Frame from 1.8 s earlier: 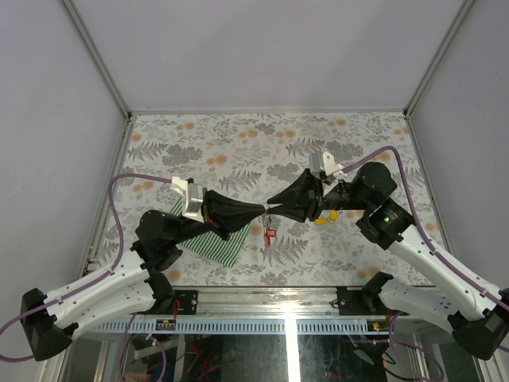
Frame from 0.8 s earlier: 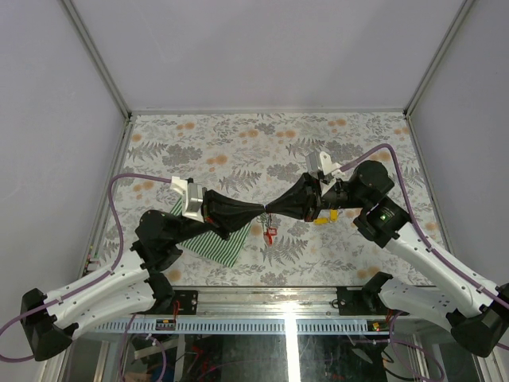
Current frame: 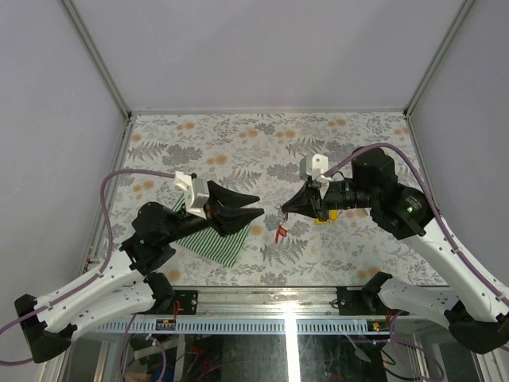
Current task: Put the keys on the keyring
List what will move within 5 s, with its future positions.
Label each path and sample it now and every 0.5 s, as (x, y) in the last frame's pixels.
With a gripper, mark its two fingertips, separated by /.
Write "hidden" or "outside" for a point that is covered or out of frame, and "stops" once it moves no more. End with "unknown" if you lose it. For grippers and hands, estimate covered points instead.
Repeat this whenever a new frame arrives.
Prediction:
red and metal keyring with keys: (280, 224) (287, 228) (287, 234) (285, 239) stops
robot's left gripper: (262, 199)/(265, 209) (271, 205)/(274, 214) (278, 217)/(279, 227) (281, 219)/(282, 229) (283, 221)/(284, 229) stops
robot's right gripper: (283, 207)/(283, 207) (291, 212)/(291, 212) (288, 222)/(288, 222) (287, 226)/(287, 226) stops

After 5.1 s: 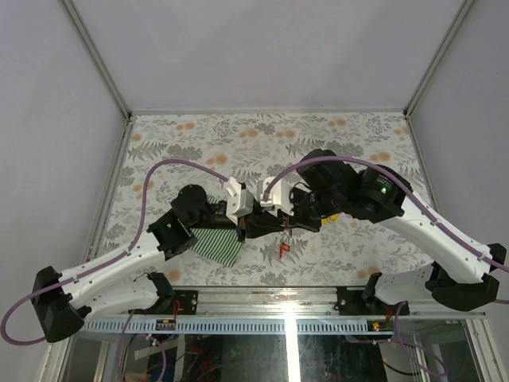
red and metal keyring with keys: (284, 240) (285, 240) (285, 241) (285, 241) (284, 240) (282, 237) (275, 232) (271, 233) (272, 235) (271, 235) (268, 236)
robot's left gripper: (286, 224)/(286, 227) (286, 225)/(286, 227) (287, 223)/(287, 226) (287, 223)/(287, 226) (287, 224)/(287, 225) (283, 221)/(283, 221) (274, 215)/(274, 216) (270, 216)/(270, 217) stops
robot's right gripper: (286, 225)/(286, 225) (287, 226)/(287, 226) (287, 226)/(287, 226) (287, 225)/(287, 225) (287, 225)/(287, 225) (286, 218)/(288, 209) (279, 215)/(286, 206) (278, 214)/(284, 206) (273, 218)/(277, 212) (274, 218)/(275, 215) (274, 217)/(274, 217)

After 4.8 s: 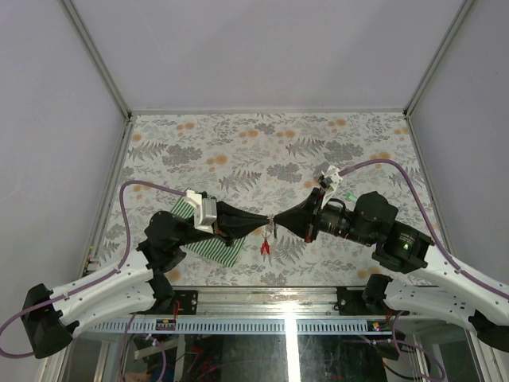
red and metal keyring with keys: (267, 236) (270, 235) (272, 234) (272, 234) (272, 242) (270, 247) (270, 248) (271, 248) (278, 246) (287, 245) (285, 247)
robot's left gripper: (270, 219)/(270, 219) (270, 218)/(270, 218) (270, 218)/(270, 219) (270, 219)/(270, 219) (269, 225)/(269, 225) (268, 231)/(268, 231) (268, 232)/(268, 233) (268, 232)/(268, 232) (264, 216)/(265, 226) (272, 218)/(274, 227) (280, 226)/(280, 238)
robot's right gripper: (274, 217)/(274, 217) (276, 216)/(276, 216) (275, 217)/(276, 216) (288, 216)/(293, 205) (275, 230)/(276, 217) (272, 234)/(273, 221) (269, 234)/(270, 225) (268, 233)/(268, 233) (278, 228)/(278, 228) (290, 229)/(290, 229) (287, 234)/(287, 234)

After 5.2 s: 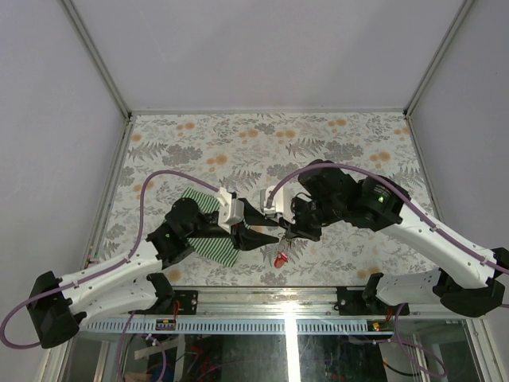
red and metal keyring with keys: (282, 249) (278, 249) (278, 249) (275, 244) (268, 236) stops
robot's left gripper: (280, 226)/(280, 238) (283, 229)/(283, 236) (283, 235)/(283, 235) (278, 226)/(278, 226) (270, 218)/(270, 218) stops
robot's right gripper: (286, 235)/(286, 235) (284, 237)/(284, 237) (284, 237)/(284, 237) (278, 227)/(281, 217) (277, 215)/(283, 209) (275, 211)/(280, 207) (274, 215)/(276, 212) (275, 215)/(275, 215) stops

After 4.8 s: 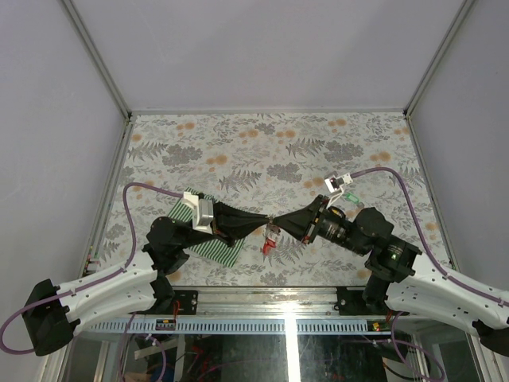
red and metal keyring with keys: (270, 236) (270, 238) (270, 243) (270, 246) (268, 248) (264, 247) (269, 248) (282, 248) (285, 236) (282, 240) (284, 235)
robot's left gripper: (269, 217)/(269, 217) (268, 217)/(269, 217) (269, 225)/(269, 225) (268, 229)/(268, 229) (269, 230)/(269, 231) (269, 230)/(269, 231) (269, 223)/(269, 231) (271, 220)/(271, 230) (274, 217)/(276, 226) (278, 212)/(280, 221) (282, 219)/(283, 222)
robot's right gripper: (274, 219)/(274, 219) (285, 220)/(289, 212) (277, 228)/(279, 216) (273, 234)/(274, 224) (270, 235)/(270, 229) (270, 233)/(270, 232) (275, 230)/(275, 230) (285, 233)/(285, 233) (288, 223)/(288, 223) (283, 216)/(283, 216) (283, 216)/(283, 216)

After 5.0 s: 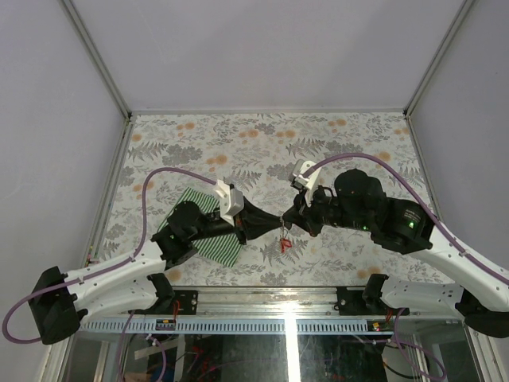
red and metal keyring with keys: (284, 235) (282, 230) (282, 234) (280, 237) (278, 239) (276, 246) (281, 266) (281, 250) (277, 213) (277, 196) (276, 194)
robot's left gripper: (282, 220)/(283, 222) (280, 220)/(280, 220) (279, 221)/(279, 222) (278, 225)/(278, 225) (277, 225)/(277, 226) (276, 231)/(276, 231) (283, 251)/(283, 251) (282, 233)/(282, 234) (283, 197)/(283, 197) (288, 185)/(290, 189) (262, 164)/(276, 172)
robot's right gripper: (283, 216)/(283, 216) (287, 213)/(287, 213) (288, 214)/(288, 214) (286, 217)/(286, 217) (281, 220)/(281, 220) (304, 214)/(311, 205) (308, 221)/(317, 209) (308, 224)/(321, 207) (306, 222)/(322, 206) (302, 224)/(327, 207) (304, 225)/(329, 209)

